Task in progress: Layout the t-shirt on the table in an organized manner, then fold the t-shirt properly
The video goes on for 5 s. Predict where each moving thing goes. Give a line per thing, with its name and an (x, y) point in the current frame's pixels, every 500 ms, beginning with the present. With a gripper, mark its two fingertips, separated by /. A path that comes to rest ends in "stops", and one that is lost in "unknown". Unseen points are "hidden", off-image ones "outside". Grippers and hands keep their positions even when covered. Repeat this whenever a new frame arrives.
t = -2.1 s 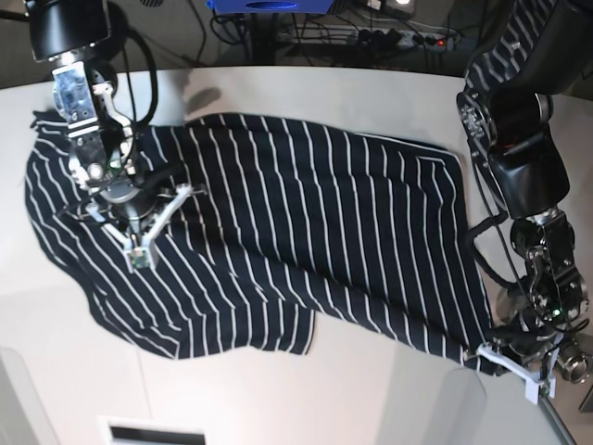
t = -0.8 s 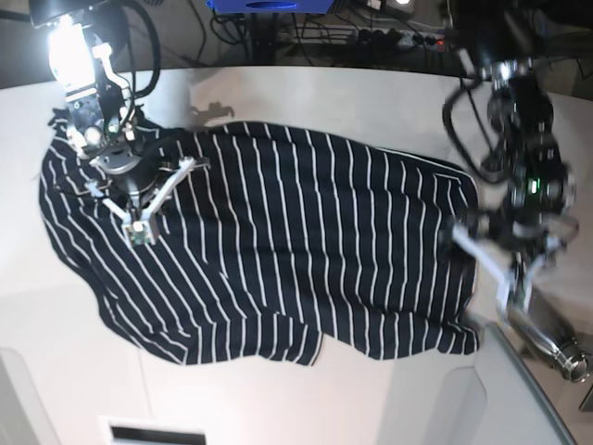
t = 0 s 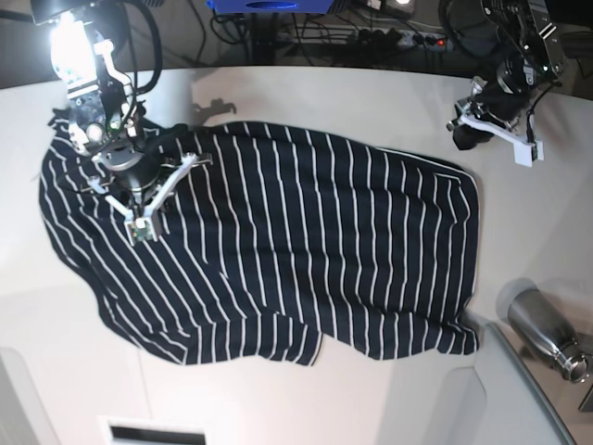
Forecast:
navy white-striped t-shirt: (266, 240) (266, 240) (266, 240) (266, 240) (266, 240) (267, 240) (269, 240) (277, 238) (283, 234) (289, 231) (292, 233)
robot's left gripper: (470, 138)/(458, 143) (468, 148)/(447, 156) (471, 147)/(454, 162) (452, 166)/(435, 181) (448, 167)/(442, 172) (445, 168)/(444, 169) (486, 186)/(485, 186) (497, 168)/(496, 168) (524, 162)/(523, 162) (519, 150)/(518, 149) (497, 148)/(497, 147)
robot's right gripper: (178, 210)/(175, 211) (177, 209)/(174, 209) (177, 210)/(174, 211) (177, 211)/(173, 212) (177, 211)/(173, 212) (177, 211)/(173, 212) (174, 214)/(171, 215) (175, 217)/(172, 217) (167, 205)/(164, 205) (155, 232)/(152, 233) (149, 255)/(146, 255)

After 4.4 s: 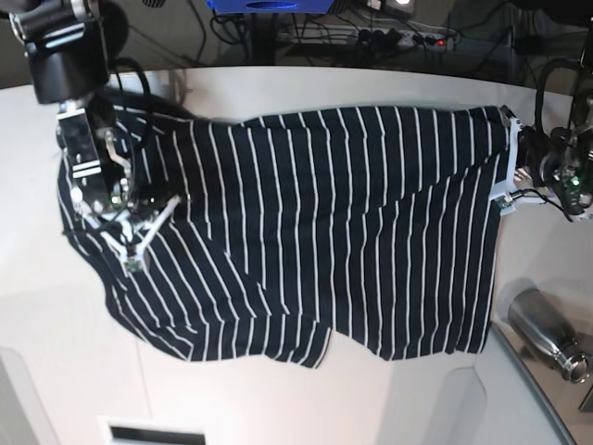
robot's left gripper: (517, 143)/(516, 142) (499, 146)/(498, 145) (500, 161)/(485, 142) (528, 148)/(498, 126) (512, 90)/(502, 87) (506, 81)/(478, 79) (506, 94)/(476, 90) (510, 94)/(481, 94) (476, 110)/(449, 109) (438, 102)/(437, 102) (467, 104)/(466, 104)
robot's right gripper: (156, 224)/(153, 224) (148, 254)/(145, 254) (161, 286)/(157, 287) (172, 258)/(168, 258) (169, 237)/(166, 237) (168, 237)/(165, 237) (168, 237)/(165, 237) (168, 236)/(165, 237) (168, 236)/(165, 237) (115, 236)/(112, 236) (97, 193)/(77, 172)

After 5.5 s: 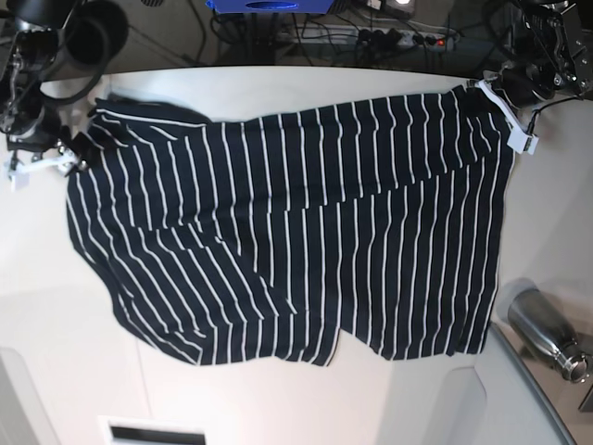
navy white-striped t-shirt: (295, 225) (295, 225) (291, 221) (295, 209) (283, 247) (258, 264) (234, 282) (232, 276) (244, 254) (247, 259) (247, 262)
robot's left gripper: (467, 105)/(466, 105) (467, 105)/(466, 105) (475, 104)/(474, 103) (517, 113)/(516, 113) (476, 202)/(476, 202) (420, 370)/(419, 370) (463, 302)/(463, 302) (464, 186)/(463, 186) (465, 150)/(465, 149) (460, 142)/(460, 142) (459, 152)/(459, 151)
robot's right gripper: (89, 171)/(70, 152) (107, 173)/(93, 161) (83, 176)/(81, 175) (81, 147)/(79, 146) (78, 232)/(77, 231) (52, 389)/(51, 387) (9, 302)/(7, 301) (63, 215)/(61, 214) (70, 172)/(68, 170) (82, 220)/(81, 219) (87, 249)/(64, 238)

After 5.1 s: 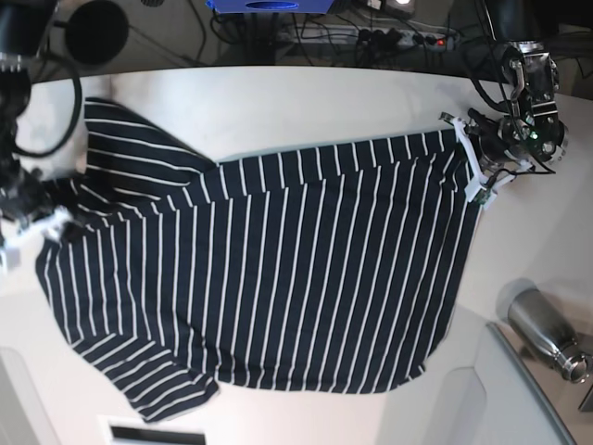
navy white-striped t-shirt: (247, 262) (247, 263) (246, 263) (246, 263) (248, 261) (255, 248) (263, 231) (265, 226) (268, 220) stops
robot's left gripper: (459, 151)/(459, 151) (463, 164)/(462, 164) (462, 164)/(462, 164) (464, 164)/(463, 164) (465, 165)/(464, 164) (472, 147)/(472, 147) (484, 137)/(484, 137) (480, 123)/(480, 122) (483, 115)/(482, 114) (483, 117)/(482, 116) (485, 122)/(484, 122)
robot's right gripper: (82, 241)/(59, 231) (95, 172)/(73, 159) (106, 173)/(84, 162) (133, 164)/(117, 158) (117, 158)/(116, 157) (122, 111)/(121, 110) (136, 83)/(135, 83) (136, 93)/(134, 93) (159, 66)/(157, 66) (156, 57)/(141, 48) (82, 121)/(64, 106)

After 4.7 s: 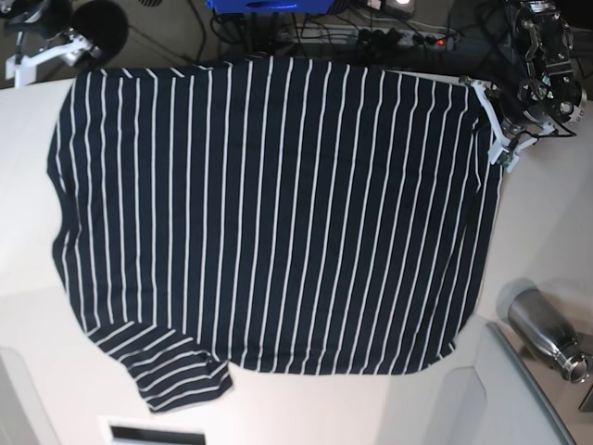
navy white-striped t-shirt: (269, 217) (269, 217) (269, 217) (269, 217) (269, 217) (267, 217) (260, 238) (257, 243) stops
robot's left gripper: (484, 117)/(483, 117) (484, 122)/(483, 121) (484, 122)/(483, 121) (484, 122)/(483, 121) (484, 122)/(483, 121) (484, 123)/(484, 122) (498, 179)/(497, 178) (471, 177)/(470, 177) stops
robot's right gripper: (103, 69)/(86, 55) (83, 107)/(67, 90) (88, 97)/(73, 82) (78, 114)/(62, 99) (105, 112)/(87, 99) (101, 98)/(100, 98) (80, 173)/(78, 172) (73, 204)/(54, 182) (107, 139)/(87, 121) (122, 124)/(101, 107) (122, 123)/(121, 122)

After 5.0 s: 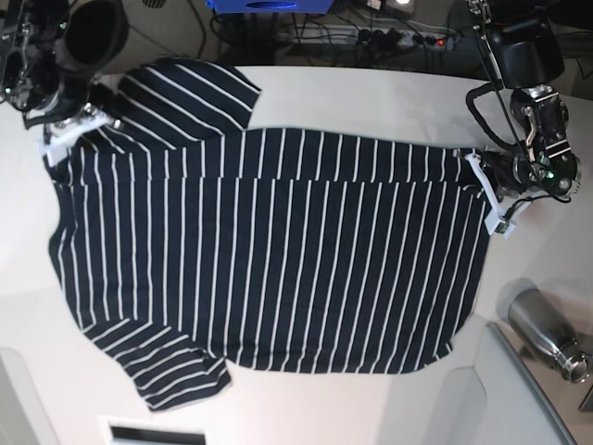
navy white-striped t-shirt: (256, 242) (258, 257) (259, 267) (257, 272) stops
robot's left gripper: (475, 174)/(474, 174) (473, 178)/(473, 177) (487, 185)/(486, 184) (471, 220)/(471, 220) (471, 238)/(459, 237) (522, 227)/(478, 224) (548, 193)/(502, 192) (546, 193)/(500, 192) (546, 190)/(500, 189) (544, 183)/(499, 181) (520, 188)/(520, 188)
robot's right gripper: (122, 123)/(121, 122) (116, 236)/(115, 236) (101, 267)/(100, 266) (101, 265)/(101, 264) (98, 285)/(79, 266) (128, 215)/(107, 198) (159, 194)/(139, 176) (162, 206)/(144, 186) (150, 231)/(149, 230) (151, 310)/(129, 294) (79, 209)/(67, 177)

